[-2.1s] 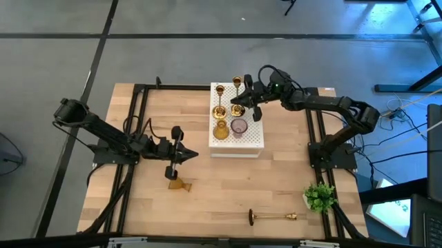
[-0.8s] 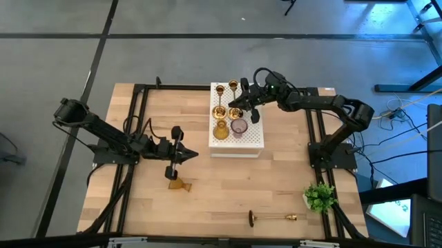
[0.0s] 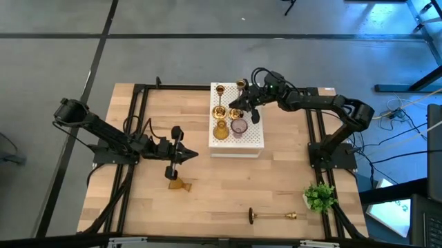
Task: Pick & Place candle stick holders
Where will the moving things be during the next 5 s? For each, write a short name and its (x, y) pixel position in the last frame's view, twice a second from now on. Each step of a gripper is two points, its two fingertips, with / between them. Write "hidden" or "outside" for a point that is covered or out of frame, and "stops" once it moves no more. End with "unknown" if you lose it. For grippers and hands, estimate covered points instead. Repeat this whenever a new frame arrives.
robot's left gripper: (198, 154)/(198, 154) (198, 154)/(198, 155) (198, 156)/(198, 156) (198, 156)/(198, 156) (198, 157)/(198, 157) (197, 157)/(197, 157) (196, 157)/(196, 157) (196, 165)/(196, 165) (193, 187)/(193, 187) (195, 207)/(195, 207) (174, 201)/(174, 201)
robot's right gripper: (229, 106)/(229, 105) (229, 106)/(229, 104) (230, 107)/(228, 101) (230, 108)/(228, 99) (235, 106)/(233, 97) (240, 107)/(240, 97) (254, 108)/(254, 99) (260, 129)/(258, 120) (262, 157)/(259, 147) (267, 174)/(261, 164) (270, 180)/(264, 170)

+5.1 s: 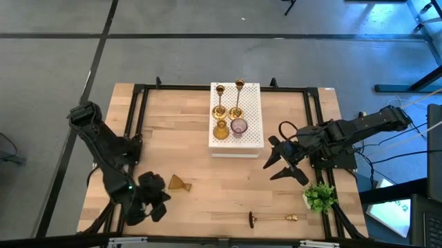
robot's left gripper: (171, 198)/(171, 198) (168, 191)/(168, 191) (170, 186)/(170, 186) (173, 188)/(173, 189) (181, 188)/(181, 188) (184, 188)/(184, 188) (184, 190)/(184, 190) (180, 189)/(180, 190) (177, 188)/(178, 193) (173, 176)/(175, 183) (171, 176)/(174, 182)

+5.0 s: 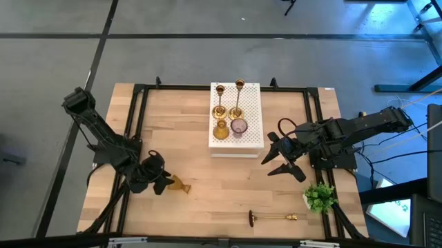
amber glass candle holder: (178, 185) (180, 187) (188, 187) (194, 188) (195, 194) (202, 202) (214, 209) (216, 208) (218, 206) (219, 202) (218, 194)
robot's left gripper: (171, 176)/(174, 182) (178, 188)/(181, 195) (187, 190)/(188, 193) (194, 195)/(194, 195) (198, 189)/(198, 190) (198, 211)/(198, 212) (210, 213)/(209, 214) (214, 202)/(213, 203) (215, 200)/(215, 201) (217, 213)/(216, 214) (219, 213)/(218, 214)
robot's right gripper: (268, 175)/(262, 165) (268, 175)/(262, 165) (268, 175)/(262, 165) (268, 175)/(262, 165) (262, 179)/(256, 168) (248, 190)/(241, 179) (251, 202)/(243, 192) (244, 192)/(238, 180) (244, 192)/(238, 180) (242, 198)/(236, 189) (238, 204)/(232, 195)

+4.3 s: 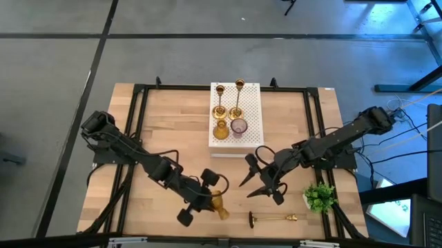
amber glass candle holder: (219, 205) (218, 197) (217, 189) (215, 182) (207, 182) (199, 180) (189, 173) (190, 169) (202, 169) hidden (211, 173)
robot's left gripper: (216, 209)/(215, 210) (219, 213)/(218, 214) (219, 205)/(219, 206) (215, 187)/(215, 188) (208, 184)/(208, 185) (199, 185)/(199, 186) (189, 180)/(189, 182) (185, 176)/(185, 177) (209, 175)/(208, 177) (213, 166)/(213, 167) (210, 177)/(210, 178)
robot's right gripper: (246, 197)/(239, 187) (237, 201)/(230, 192) (237, 199)/(232, 190) (235, 191)/(231, 181) (232, 184)/(229, 173) (230, 183)/(227, 173) (225, 188)/(221, 179) (231, 195)/(227, 185) (261, 183)/(259, 172) (259, 166)/(258, 156) (252, 176)/(251, 166)

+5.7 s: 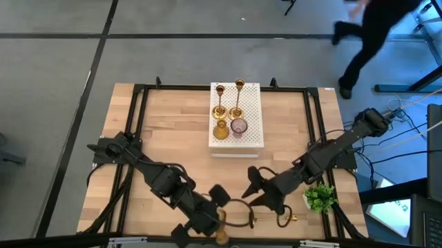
amber glass candle holder: (220, 226) (224, 223) (217, 220) (221, 216) (222, 218) (221, 221) (222, 220) (224, 216) (216, 191) hidden hidden
robot's left gripper: (214, 230)/(213, 231) (219, 228)/(218, 229) (213, 225)/(212, 226) (218, 218)/(217, 219) (217, 223)/(216, 224) (216, 224)/(215, 225) (218, 223)/(217, 224) (220, 219)/(219, 220) (217, 197)/(217, 198) (189, 173)/(189, 174) (188, 178)/(188, 179)
robot's right gripper: (248, 204)/(242, 197) (247, 210)/(241, 202) (246, 208)/(240, 200) (244, 209)/(238, 200) (236, 207)/(230, 197) (238, 212)/(230, 200) (237, 212)/(229, 200) (237, 212)/(230, 200) (238, 209)/(230, 197) (235, 202)/(229, 189) (235, 202)/(230, 189)

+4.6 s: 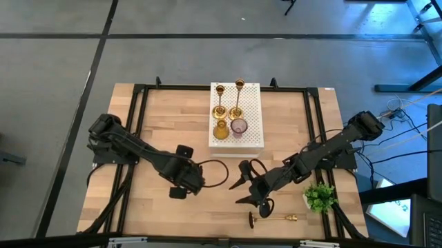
robot's left gripper: (186, 172)/(186, 173) (191, 180)/(190, 181) (188, 181)/(188, 182) (190, 182)/(189, 183) (190, 184)/(190, 185) (191, 184)/(190, 185) (190, 185)/(190, 187) (191, 185)/(190, 188) (190, 183)/(189, 191) stops

